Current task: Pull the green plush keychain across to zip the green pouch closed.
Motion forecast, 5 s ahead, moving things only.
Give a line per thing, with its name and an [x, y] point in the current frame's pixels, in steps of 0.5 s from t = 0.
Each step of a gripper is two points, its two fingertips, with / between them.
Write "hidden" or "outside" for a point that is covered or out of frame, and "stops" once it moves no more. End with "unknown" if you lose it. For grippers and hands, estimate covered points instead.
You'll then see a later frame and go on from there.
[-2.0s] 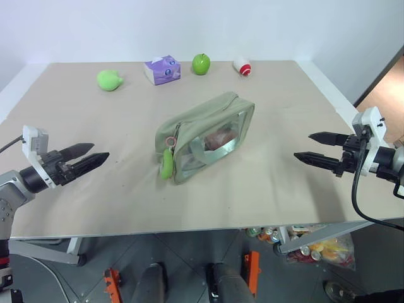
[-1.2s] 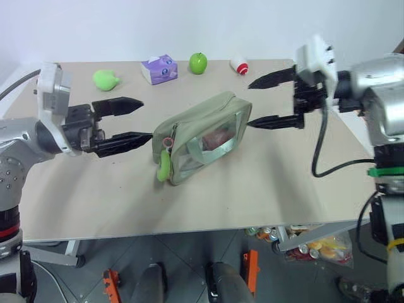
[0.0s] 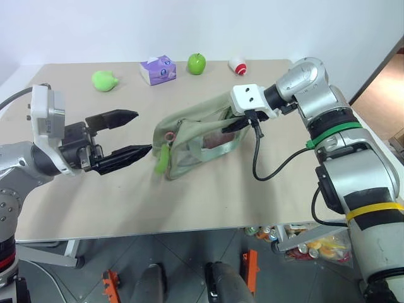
green zippered pouch: [202, 135] [206, 130] [197, 133] [192, 143] [192, 135] [190, 140] [190, 141] [187, 141] stops
green plush keychain: [162, 160] [157, 141] [134, 131] [131, 149] [128, 133] [127, 143] [128, 145] [124, 146] stops
left gripper: [139, 114]/[152, 146] [129, 100]/[145, 132] [124, 95]/[141, 124] [124, 90]/[140, 117] [126, 86]/[140, 114] [124, 86]/[140, 113] [123, 84]/[137, 109] [112, 107]/[127, 124] [108, 122]/[121, 141] [134, 121]/[143, 152] [119, 109]/[130, 135]
right gripper: [223, 115]/[222, 131] [225, 109]/[222, 124] [214, 110]/[210, 128] [208, 125]/[204, 142] [207, 122]/[202, 139] [209, 128]/[202, 147] [218, 114]/[224, 139] [255, 90]/[254, 116] [251, 126]/[246, 148] [242, 128]/[238, 147] [241, 134]/[237, 138]

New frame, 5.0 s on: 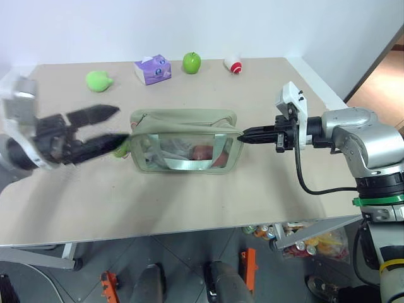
green plush keychain: [124, 146] [118, 143] [118, 145] [119, 145] [119, 144] [119, 143] [119, 142] [117, 128] [133, 96] [182, 107] [203, 116]
left gripper: [119, 109]/[130, 135] [80, 141]/[93, 148] [107, 145]/[122, 154] [102, 143]/[117, 153] [114, 138]/[129, 150] [111, 136]/[127, 147] [112, 137]/[126, 146] [120, 131]/[125, 134] [129, 95]/[134, 99] [172, 97]/[175, 103] [199, 105]/[201, 111]
right gripper: [241, 134]/[237, 138] [236, 139]/[232, 145] [235, 140]/[231, 146] [236, 140]/[232, 146] [236, 140]/[232, 146] [237, 140]/[233, 146] [237, 140]/[234, 146] [238, 140]/[234, 146] stops

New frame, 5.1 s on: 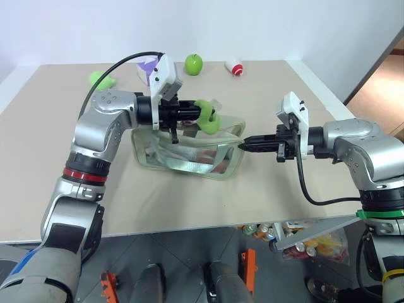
green zippered pouch: [188, 145] [186, 144] [183, 144] [180, 145] [179, 145] [180, 145] [181, 145] [184, 145] [187, 145] stops
green plush keychain: [208, 117] [204, 119] [196, 123] [189, 127] [189, 127] [189, 127] [190, 127] [194, 126] stops
left gripper: [205, 106]/[206, 112] [188, 104]/[191, 115] [165, 104]/[171, 120] [140, 111]/[148, 131] [114, 137]/[122, 154] [122, 131]/[130, 145] [131, 139]/[135, 143] [134, 137]/[139, 141] stops
right gripper: [242, 141]/[238, 146] [239, 141]/[236, 146] [237, 140]/[233, 146] [234, 140]/[230, 146] [234, 140]/[229, 146] [234, 140]/[230, 146] [234, 139]/[230, 146] [235, 134]/[230, 146] [233, 120]/[231, 141] [229, 103]/[227, 132] [219, 102]/[218, 132]

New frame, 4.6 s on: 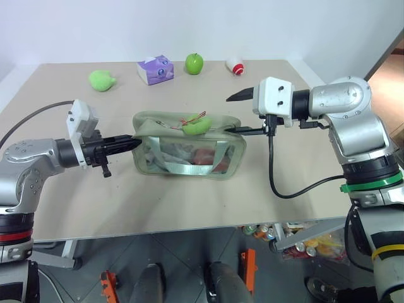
green plush keychain: [196, 126] [196, 126] [196, 126] [202, 119] [207, 113] [231, 104] [254, 126] [260, 153] [247, 172] [252, 163] [252, 161]
left gripper: [138, 137]/[142, 141] [138, 137]/[142, 141] [138, 138]/[142, 141] [138, 137]/[142, 141] [138, 137]/[142, 141] [139, 136]/[143, 141] [140, 136]/[145, 141] [141, 137]/[146, 141] [141, 138]/[146, 142] [138, 137]/[145, 144] [125, 133]/[137, 146]
right gripper: [226, 100]/[224, 130] [217, 102]/[217, 132] [205, 104]/[208, 134] [210, 103]/[211, 125] [215, 102]/[213, 116] [239, 95]/[237, 105] [259, 120]/[259, 128] [263, 149]/[264, 156] [248, 170]/[250, 175] [255, 161]/[255, 168] [268, 147]/[268, 167]

